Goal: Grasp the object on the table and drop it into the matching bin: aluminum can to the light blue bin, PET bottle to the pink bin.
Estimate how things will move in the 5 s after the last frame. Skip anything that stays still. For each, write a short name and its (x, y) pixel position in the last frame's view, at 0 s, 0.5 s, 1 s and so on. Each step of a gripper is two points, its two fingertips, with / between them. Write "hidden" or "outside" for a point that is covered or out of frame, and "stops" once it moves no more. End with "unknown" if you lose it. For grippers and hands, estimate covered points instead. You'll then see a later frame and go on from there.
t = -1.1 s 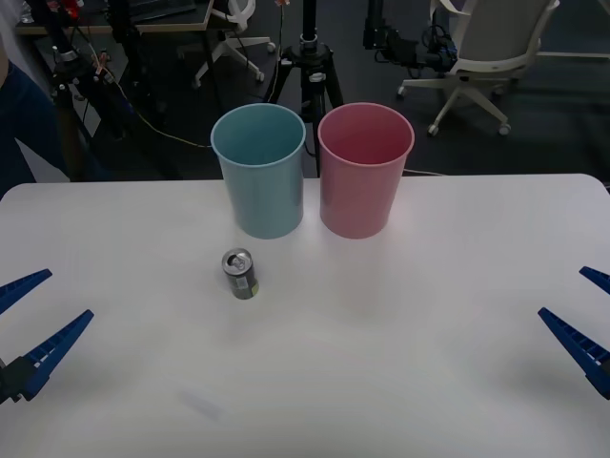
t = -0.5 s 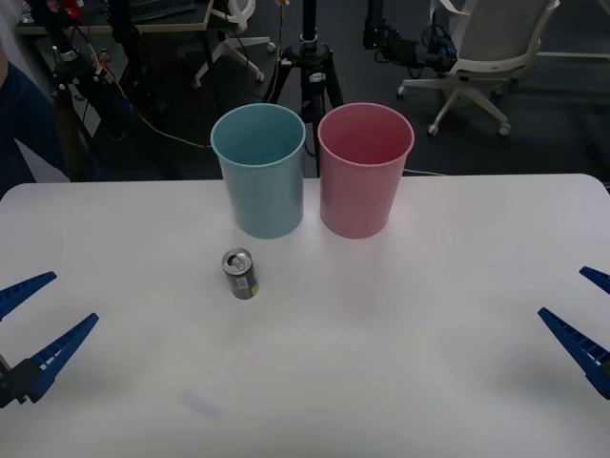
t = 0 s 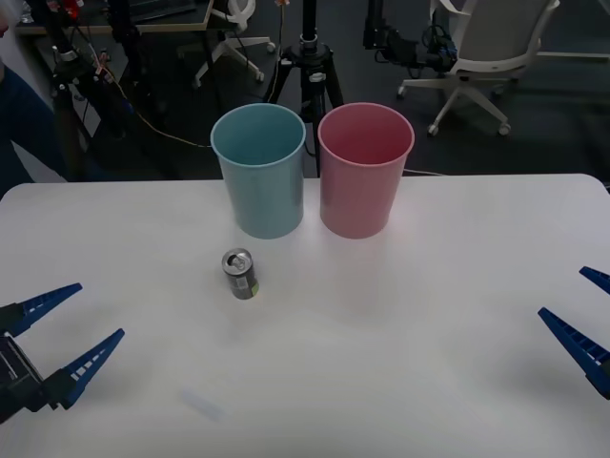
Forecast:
aluminum can: (240, 274) (240, 274) (240, 274) (240, 274) (240, 274) (240, 274) (240, 274) (228, 277) (217, 280) (196, 278) (158, 266)
left gripper: (81, 285)/(123, 331) (128, 285)/(166, 331) (167, 275)/(206, 317) (185, 257)/(224, 293) (202, 253)/(241, 286) (219, 250)/(258, 281) (235, 247)/(275, 276) (224, 253)/(258, 276) (213, 259)/(240, 276) (193, 259)/(216, 273) (156, 249)/(181, 260)

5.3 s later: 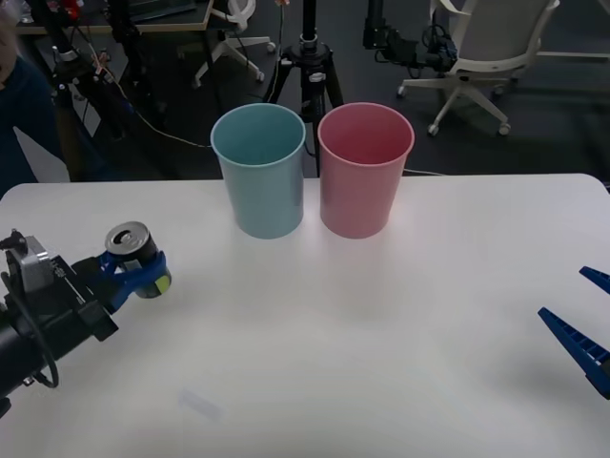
aluminum can: (138, 260) (135, 192) (163, 112) (206, 75) (233, 70) (244, 72) (251, 78) hidden hidden hidden hidden
left gripper: (136, 243)/(162, 254) (135, 178)/(162, 186) (163, 95)/(191, 105) (207, 60)/(231, 68) (232, 56)/(255, 65) (241, 55)/(267, 66) (238, 51)/(277, 67) (236, 47)/(289, 71) (225, 47)/(279, 71) (185, 62)/(237, 88) (153, 104)/(199, 138)

